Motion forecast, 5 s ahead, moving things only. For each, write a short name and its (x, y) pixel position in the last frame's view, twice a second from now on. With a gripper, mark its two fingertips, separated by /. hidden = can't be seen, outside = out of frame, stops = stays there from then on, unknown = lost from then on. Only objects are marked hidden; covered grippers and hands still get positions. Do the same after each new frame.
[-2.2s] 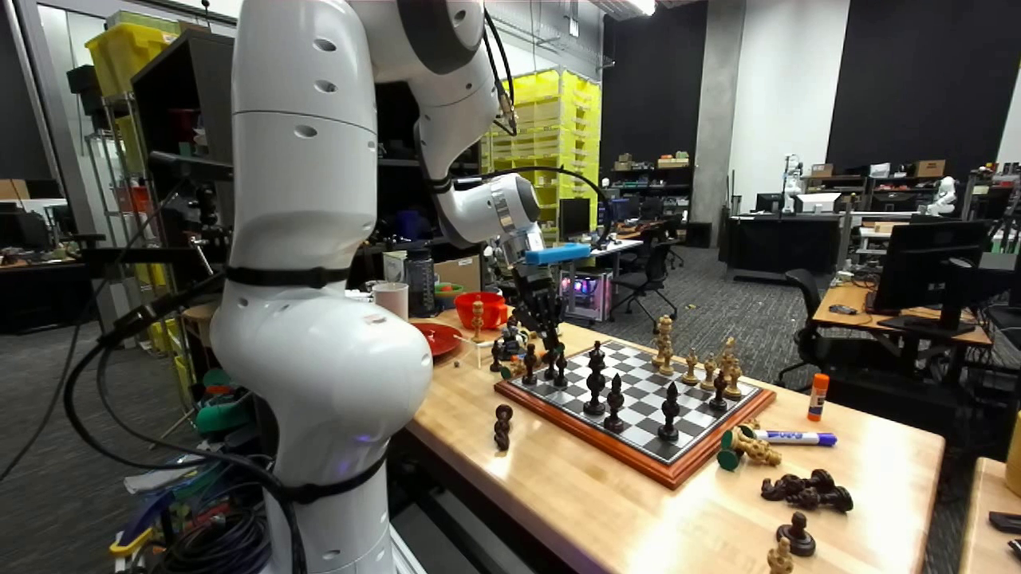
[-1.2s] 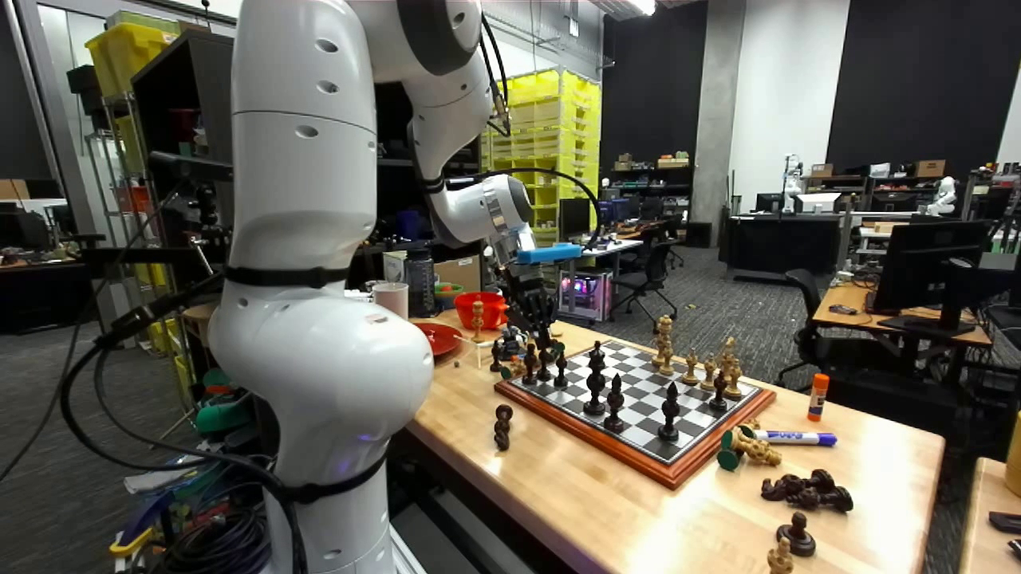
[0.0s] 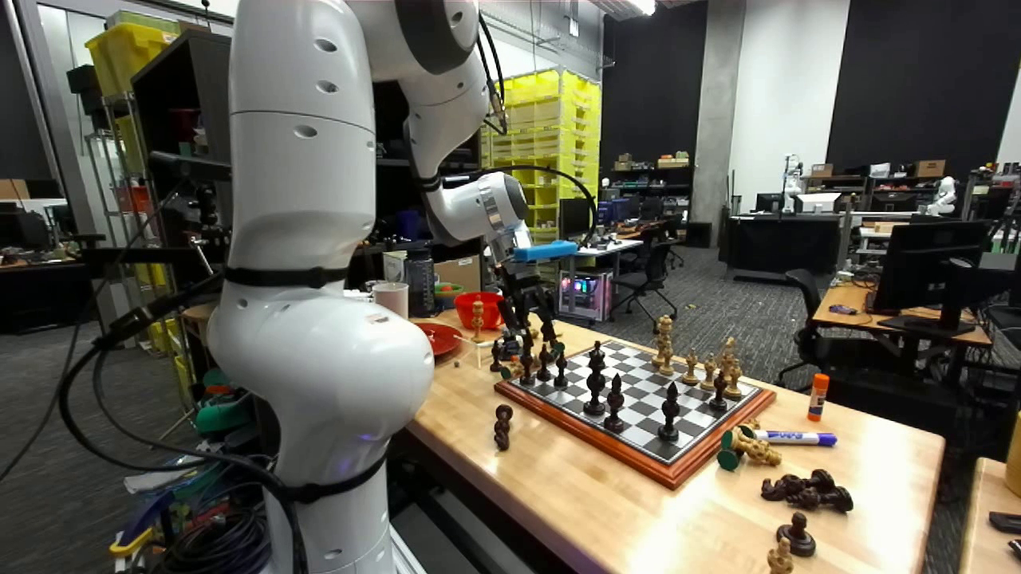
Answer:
gripper: (552, 340)/(531, 347) (551, 323)/(526, 332) (568, 291)/(529, 298) (608, 283)/(560, 279) (608, 284)/(559, 279) (601, 301)/(550, 292) (602, 303)/(548, 297) (649, 297)/(594, 297) (684, 314)/(627, 314) (661, 327)/(606, 323) (625, 342)/(572, 336)

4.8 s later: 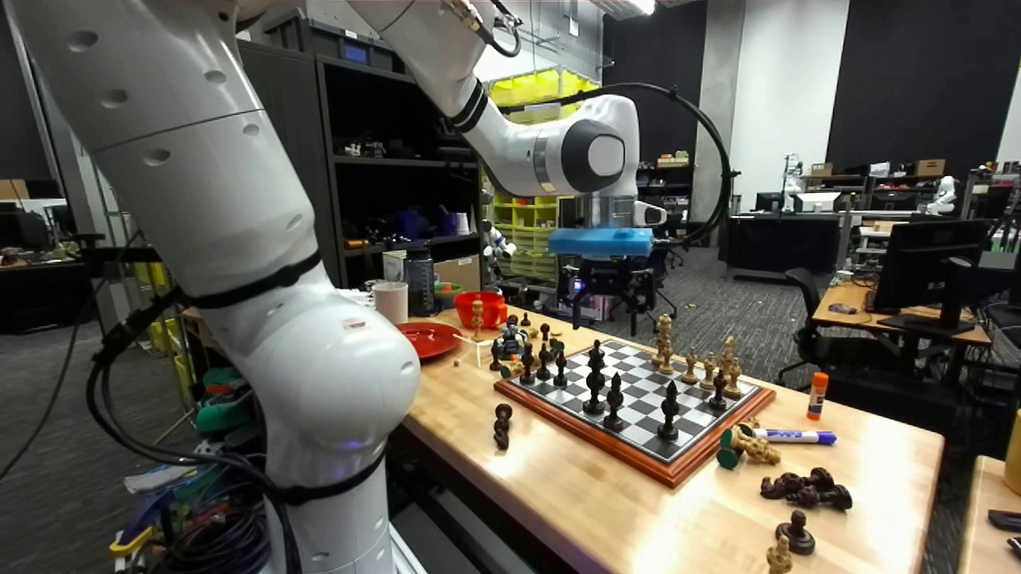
gripper: (632, 337)/(580, 331) (617, 346)/(565, 340) (613, 351)/(562, 345) (602, 360)/(566, 355) (592, 360)/(575, 358) (596, 358)/(579, 356) (603, 360)/(585, 359) (606, 362)/(589, 360) (607, 365)/(589, 363) (610, 365)/(586, 362) (623, 359)/(574, 354)

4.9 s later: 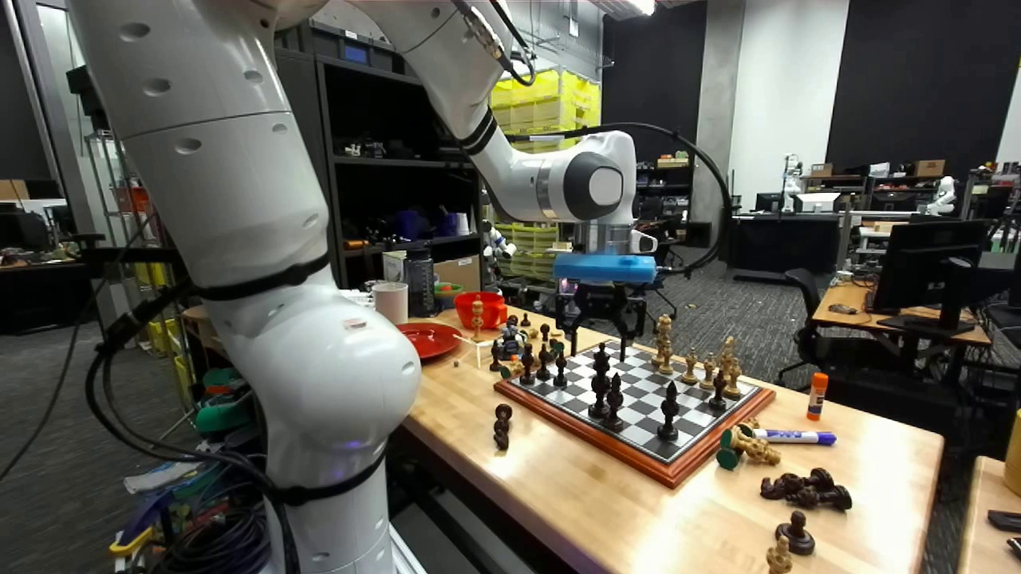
gripper: (620, 362)/(577, 357) (631, 346)/(579, 342) (665, 316)/(612, 313) (707, 322)/(650, 314) (719, 350)/(662, 337) (706, 378)/(651, 361) (706, 389)/(652, 371) (705, 398)/(651, 379) (692, 403)/(660, 392) (681, 401)/(671, 397) (679, 393)/(669, 390)

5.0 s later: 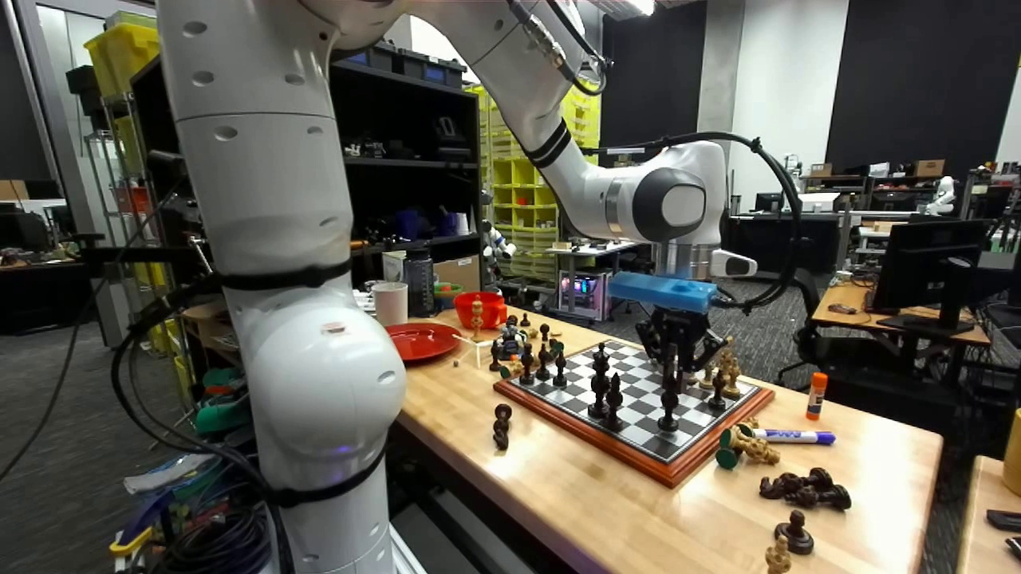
black chess bishop: (668, 402) (631, 352) (597, 350) (564, 351) (559, 357) (557, 365) stops
gripper: (679, 393)/(669, 390) (640, 345)/(631, 343) (584, 328)/(575, 328) (567, 341)/(558, 342) (562, 348)/(553, 349) (561, 356)/(552, 356) stops

